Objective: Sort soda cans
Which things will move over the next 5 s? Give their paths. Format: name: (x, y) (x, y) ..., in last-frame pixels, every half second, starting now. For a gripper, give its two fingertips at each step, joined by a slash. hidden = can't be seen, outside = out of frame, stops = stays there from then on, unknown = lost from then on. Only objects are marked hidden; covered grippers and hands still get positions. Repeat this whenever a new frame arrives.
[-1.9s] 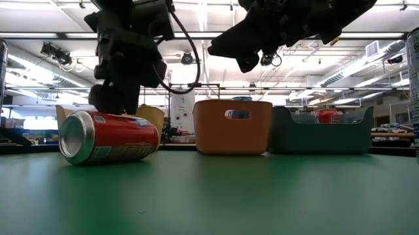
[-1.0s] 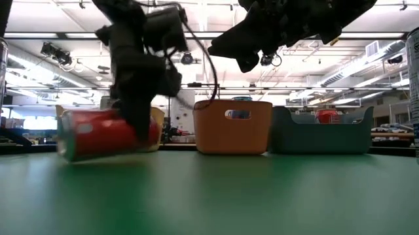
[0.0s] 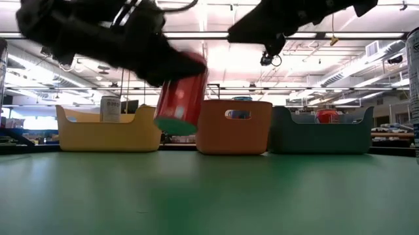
red soda can: (182, 93) (186, 116) (192, 116) (192, 116) (186, 117) (179, 119) (179, 119) (179, 119) (178, 119) (195, 97) (224, 60)
robot's left gripper: (200, 79)/(202, 71) (207, 97)/(208, 93) (213, 94)/(214, 92) (215, 91)/(217, 89) (200, 86)/(197, 85) (176, 67)/(167, 61) (137, 40)/(128, 34) (112, 23)/(110, 22) stops
robot's right gripper: (227, 36)/(227, 40) (197, 62)/(197, 62) (190, 75)/(190, 75) (191, 75)/(191, 75) (189, 72)/(189, 72) (185, 63)/(185, 63) (184, 53)/(187, 64) (179, 47)/(195, 73) (157, 74)/(177, 90) (158, 84)/(174, 95) (193, 30)/(207, 41)

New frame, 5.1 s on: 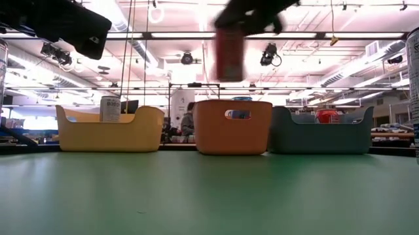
red soda can: (230, 52) (287, 87) (288, 119) (288, 128) stops
robot's left gripper: (108, 24)/(108, 24) (108, 24)/(108, 24) (108, 25)/(108, 24) (108, 25)/(108, 25) (108, 25)/(108, 25) (108, 25)/(108, 24) (109, 23)/(108, 23) (115, 17)/(115, 16) (121, 26)/(120, 26) (118, 36)/(117, 36) (114, 42)/(113, 42)
robot's right gripper: (216, 27)/(231, 34) (272, 72)/(290, 72) (281, 111)/(298, 112) (277, 118)/(294, 119) (277, 117)/(298, 119) (269, 105)/(290, 106) (267, 62)/(278, 64) (255, 15)/(257, 20) outside/(283, 4) outside/(385, 3) outside

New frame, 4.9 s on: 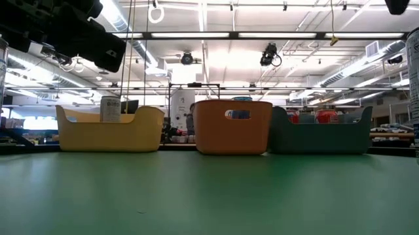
blue and silver slim can: hidden hidden (412, 97) (332, 65) (250, 38) (238, 67) (227, 96) (221, 116) (215, 124) stops
robot's left gripper: (115, 42)/(114, 42) (113, 43)/(113, 43) (113, 43)/(112, 43) (113, 43)/(113, 43) (113, 43)/(113, 43) (116, 46)/(115, 45) (116, 47)/(115, 47) (115, 49)/(114, 48) (114, 51)/(113, 51) stops
robot's right gripper: outside/(412, 7) outside outside outside (247, 23)/(251, 33) (233, 69)/(237, 72) (226, 92)/(229, 92) (225, 109)/(227, 109) (216, 109)/(220, 108) (217, 108)/(221, 107) (211, 103)/(216, 102)

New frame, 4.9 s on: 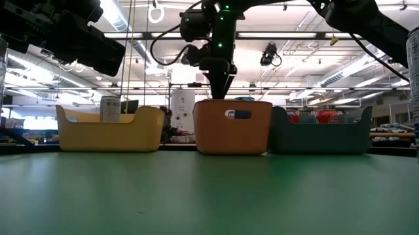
robot's left gripper: (114, 52)/(113, 51) (113, 52)/(112, 52) (113, 52)/(112, 52) (113, 52)/(112, 52) (112, 54)/(111, 53) (112, 54)/(111, 53) (113, 51)/(113, 51) (116, 37)/(116, 37) (114, 43)/(113, 43) stops
robot's right gripper: (216, 103)/(220, 101) (207, 103)/(213, 104) (210, 112)/(215, 112) (216, 105)/(221, 108) (212, 106)/(217, 108) (211, 107)/(217, 109) (211, 97)/(218, 100) (219, 44)/(222, 52) outside outside outside

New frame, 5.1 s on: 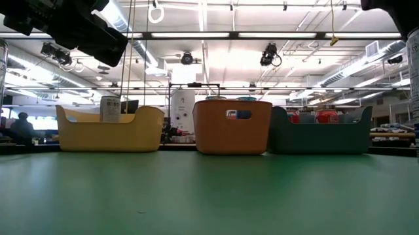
white Celsius Arctic Vibe can: (415, 95) (388, 91) (333, 95) (259, 104) (208, 110) (196, 111) (191, 112) stops
robot's left gripper: (114, 43)/(113, 42) (114, 43)/(113, 42) (114, 42)/(114, 42) (113, 46)/(112, 46) (111, 51)/(110, 50) (111, 51)/(110, 50) (114, 46)/(113, 46) (139, 33)/(135, 28) (151, 56)/(148, 54) (156, 51)/(156, 50) (153, 74)/(149, 68)
robot's right gripper: outside outside (273, 49)/(275, 64) (209, 61)/(213, 71) (216, 84)/(218, 92) (191, 82)/(198, 92) (187, 80)/(192, 90) (193, 36)/(196, 52) (224, 54)/(224, 55) (216, 72)/(216, 72) (218, 82)/(218, 82)

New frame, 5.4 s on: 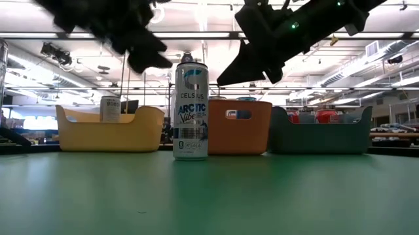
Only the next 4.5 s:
white Celsius Arctic Vibe can: (191, 112) (191, 112) (191, 112) (177, 83) (138, 55) (94, 70) (87, 92) (86, 107) (84, 117) (86, 120)
robot's left gripper: (173, 63)/(167, 47) (195, 69)/(190, 55) (199, 92)/(192, 83) (179, 73)/(177, 71) (136, 36)/(143, 35) (93, 54)/(104, 55) (84, 76)/(97, 77) (85, 91)/(98, 91) (85, 104)/(97, 103) (84, 105)/(97, 104)
robot's right gripper: (218, 83)/(219, 83) (221, 74)/(221, 74) (224, 76)/(224, 76) (225, 78)/(225, 78) (227, 80)/(227, 80) (227, 79)/(227, 79) stops

